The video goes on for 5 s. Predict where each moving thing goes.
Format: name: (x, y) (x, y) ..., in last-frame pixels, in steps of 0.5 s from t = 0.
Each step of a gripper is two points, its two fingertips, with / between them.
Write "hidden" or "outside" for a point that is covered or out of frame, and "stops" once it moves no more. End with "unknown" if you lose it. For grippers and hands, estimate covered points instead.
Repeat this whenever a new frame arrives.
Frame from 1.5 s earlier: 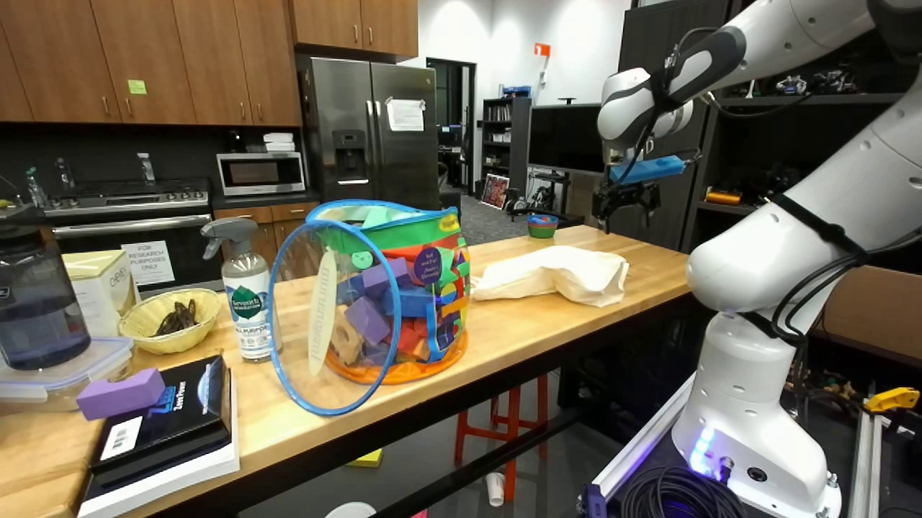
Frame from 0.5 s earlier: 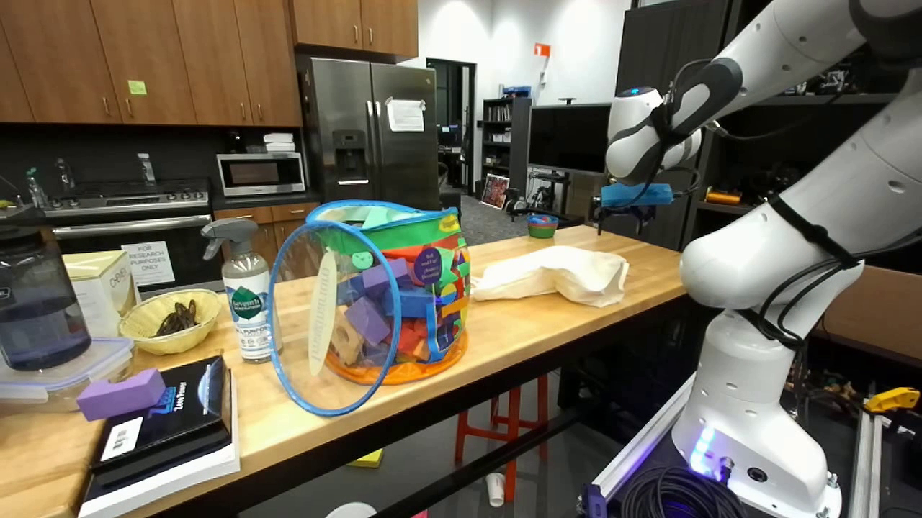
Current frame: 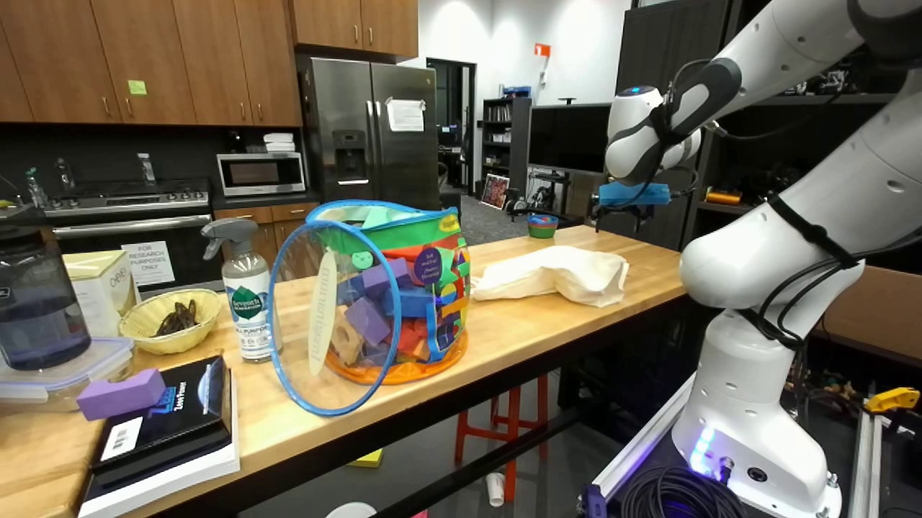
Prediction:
white cloth tote bag: (552, 275) (552, 275) (552, 275) (552, 275) (551, 274) (550, 271) (546, 265) (544, 257) stops
gripper: (634, 231)/(598, 231) (633, 234)/(597, 234) (626, 252)/(591, 251) (614, 264)/(580, 260) (604, 268)/(583, 265) (596, 255)/(595, 255) (596, 233)/(595, 233) (590, 215)/(589, 215) (575, 200)/(574, 200) (573, 207)/(572, 207) (582, 206)/(581, 206)

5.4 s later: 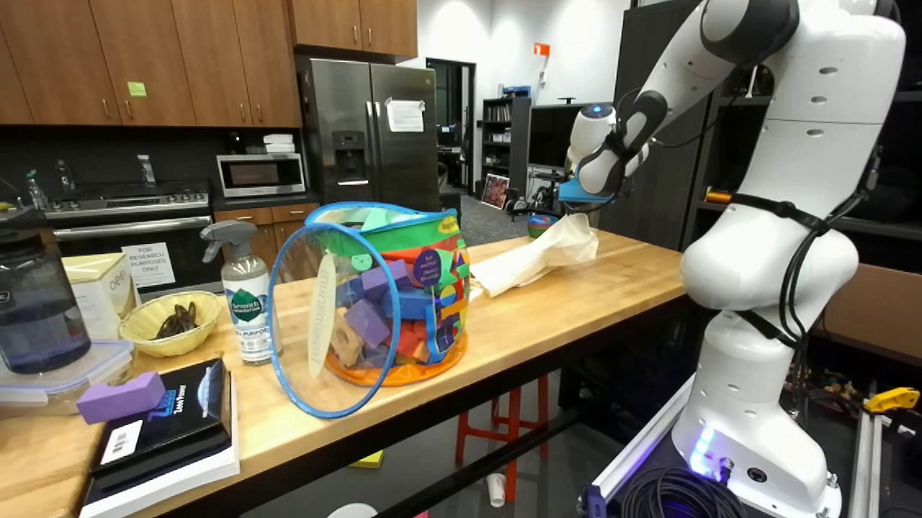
white cloth tote bag: (537, 255) (535, 246) (537, 243) (536, 234) (541, 218) (560, 203) (586, 192) (608, 187) (619, 189) (580, 204) (546, 228)
gripper: (571, 212)/(570, 212) (557, 197)/(556, 197) (561, 191)/(560, 192) (555, 176)/(555, 176) (547, 153)/(546, 153) (566, 130)/(565, 130) (590, 118)/(590, 118) (622, 116)/(621, 116) (625, 117)/(624, 117) (565, 134)/(564, 134) (525, 164)/(524, 164)

